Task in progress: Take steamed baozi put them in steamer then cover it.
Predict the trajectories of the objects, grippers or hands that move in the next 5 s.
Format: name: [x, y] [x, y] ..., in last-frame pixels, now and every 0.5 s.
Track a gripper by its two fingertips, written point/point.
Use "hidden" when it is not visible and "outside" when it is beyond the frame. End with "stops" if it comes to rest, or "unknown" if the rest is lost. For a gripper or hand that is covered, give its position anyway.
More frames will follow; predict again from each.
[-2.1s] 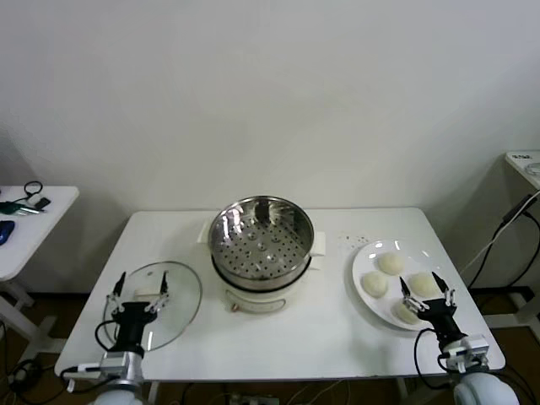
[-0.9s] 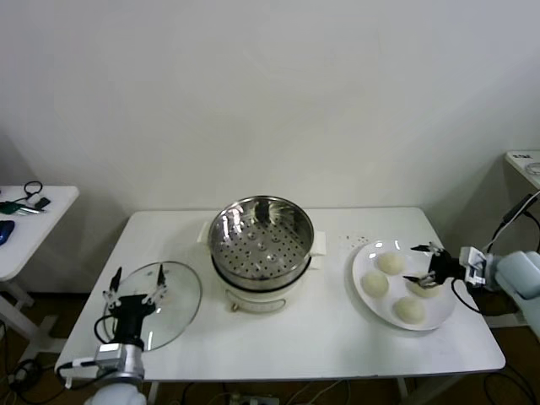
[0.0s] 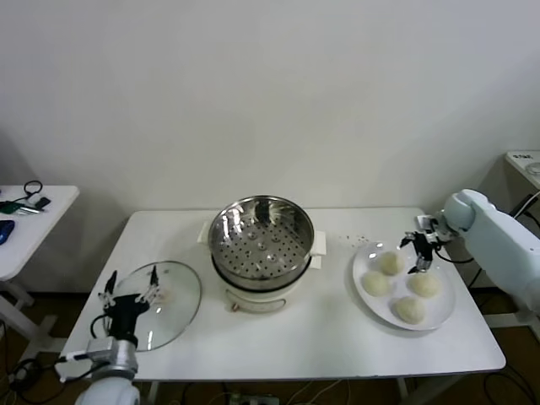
white baozi: [391, 262] [391, 262] [391, 262] [390, 256] [376, 227] [334, 193] [289, 192] [268, 210] [265, 221] stops
robot's left gripper: [113, 271]/[151, 265] [107, 268]/[145, 263] [105, 269]/[144, 263] [102, 270]/[140, 264] [102, 272]/[140, 267] [104, 272]/[143, 267] [102, 276]/[142, 271] [101, 278]/[141, 273] [103, 279]/[142, 274] stops
robot's right gripper: [401, 249]/[408, 274] [391, 252]/[399, 276] [390, 255]/[397, 275] [391, 248]/[398, 267] [367, 207]/[380, 225] [309, 179]/[329, 192] [266, 195]/[291, 199] [257, 214]/[281, 214] [255, 223]/[282, 223] [254, 217]/[283, 218] [278, 193]/[307, 205]

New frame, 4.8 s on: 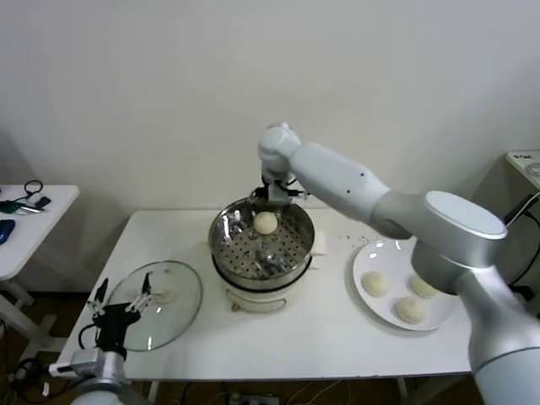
white baozi: [375, 283] [375, 283] [375, 283] [375, 283] [375, 283] [375, 283] [373, 270] [356, 222] [304, 209] [258, 205] [248, 229]
robot's left gripper: [105, 278]/[145, 273] [111, 278]/[151, 273] [110, 280]/[150, 276] [112, 282]/[151, 278] [110, 287]/[149, 283] [110, 287]/[149, 283] [108, 287]/[148, 283] [114, 287]/[153, 283] stops
robot's right gripper: [262, 202]/[291, 207] [316, 196]/[338, 218] [367, 237]/[379, 264] [379, 265]/[388, 292] [376, 273]/[384, 299] [375, 275]/[381, 297] [374, 259]/[379, 280] [349, 201]/[352, 222] [290, 181]/[292, 203] [250, 208]/[253, 230] [245, 231]/[249, 254]

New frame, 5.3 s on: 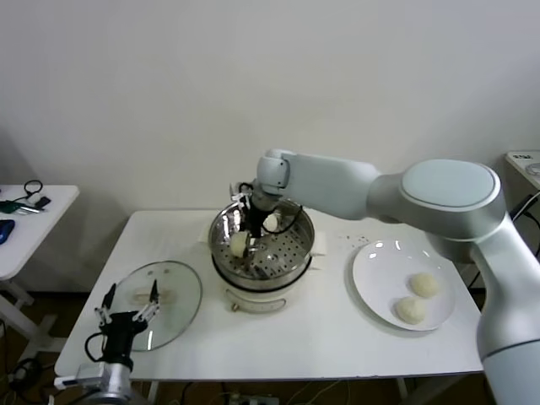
white baozi: [410, 310] [410, 310] [410, 310] [410, 310] [410, 310] [410, 310] [408, 303] [404, 285] [399, 267] [362, 231] [322, 217]
robot's left gripper: [113, 284]/[153, 280] [112, 285]/[152, 282] [113, 287]/[153, 283] [109, 288]/[150, 284] [110, 290]/[150, 286] [112, 294]/[152, 291] [114, 296]/[154, 292] [118, 293]/[158, 290] [117, 292]/[157, 289] [121, 291]/[161, 289] [124, 293]/[163, 291]
robot's right gripper: [244, 233]/[248, 258] [248, 228]/[253, 254] [288, 212]/[296, 239] [357, 232]/[366, 261] [401, 275]/[412, 305] [413, 294]/[425, 324] [409, 298]/[421, 327] [407, 295]/[417, 319] [392, 258]/[410, 278] [347, 209]/[373, 221] [291, 215]/[319, 219]

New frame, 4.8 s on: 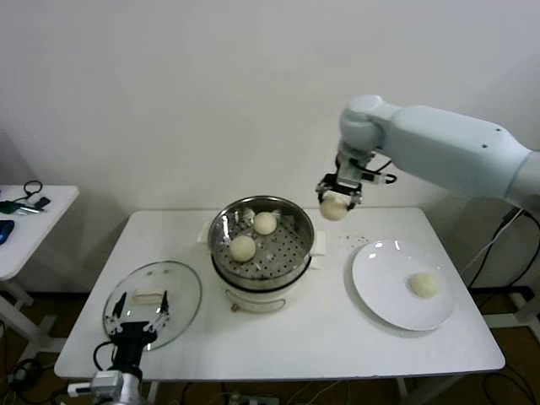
white baozi: [334, 207] [303, 233] [272, 259] [272, 264] stops
robot's left gripper: [124, 292]/[163, 290] [124, 291]/[163, 289] [122, 295]/[161, 292] [120, 296]/[160, 293] [118, 296]/[158, 293] stops
robot's right gripper: [312, 207]/[340, 214] [269, 236]/[297, 236] [261, 263]/[289, 260] [257, 266]/[289, 262] [265, 241]/[298, 241] [309, 207]/[337, 225] [377, 228]/[392, 255] [416, 259]/[427, 287] [425, 268]/[435, 295] [423, 274]/[432, 300] [422, 271]/[429, 294]

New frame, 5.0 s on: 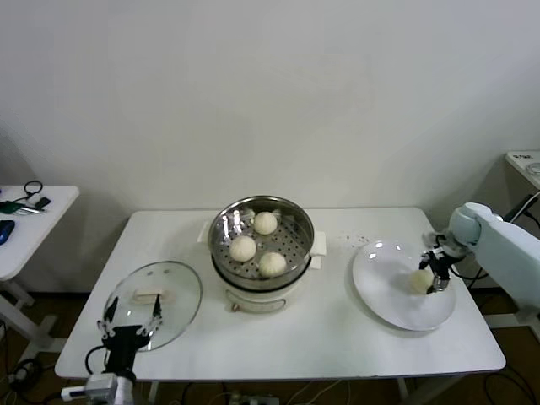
white baozi: [423, 281] [397, 239] [340, 191] [322, 207] [303, 223] [288, 236] [288, 239] stops
robot's left gripper: [116, 297]/[156, 294] [124, 295]/[164, 293] [134, 291]/[174, 291] [135, 288]/[174, 289] [134, 288]/[173, 289] [134, 290]/[173, 290] [133, 290]/[172, 291] [133, 289]/[172, 290] [132, 287]/[171, 288] [130, 278]/[171, 281] [125, 276]/[165, 283]
robot's right gripper: [422, 271]/[429, 294] [392, 225]/[397, 247] [337, 182]/[339, 205] [297, 195]/[300, 218] [290, 217]/[294, 239] [291, 228]/[295, 250] [292, 225]/[296, 250] [294, 204]/[297, 230] [303, 183]/[299, 212] [327, 170]/[311, 197] [360, 182]/[334, 202]

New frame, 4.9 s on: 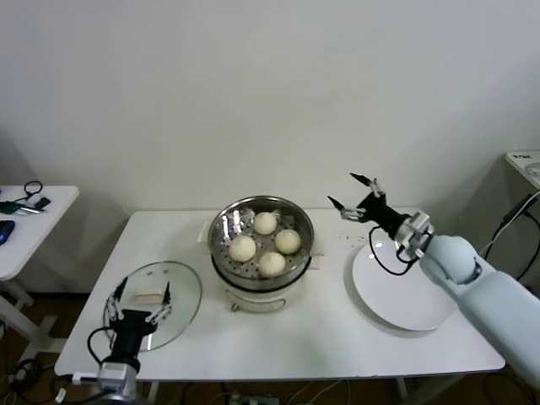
glass lid: [153, 305] [153, 305] [153, 305] [153, 305] [153, 305] [152, 305] [147, 302] [135, 294] [116, 272] [137, 250] [184, 233]
robot's left gripper: [126, 277]/[167, 282] [131, 273]/[159, 293] [134, 281]/[145, 304] [141, 277]/[147, 299] [145, 268]/[149, 290] [147, 265]/[151, 282] [148, 270]/[150, 275] [137, 263]/[138, 265] [107, 240]/[108, 242] [124, 209]/[125, 211] [183, 197]/[184, 199]
robot's right gripper: [354, 177]/[330, 199] [390, 205]/[360, 216] [405, 232]/[374, 238] [410, 242]/[378, 248] [409, 244]/[377, 250] [409, 246]/[378, 251] [409, 245]/[378, 251] [411, 243]/[380, 249] [406, 242]/[376, 249] [398, 240]/[368, 247] [392, 240]/[363, 247]

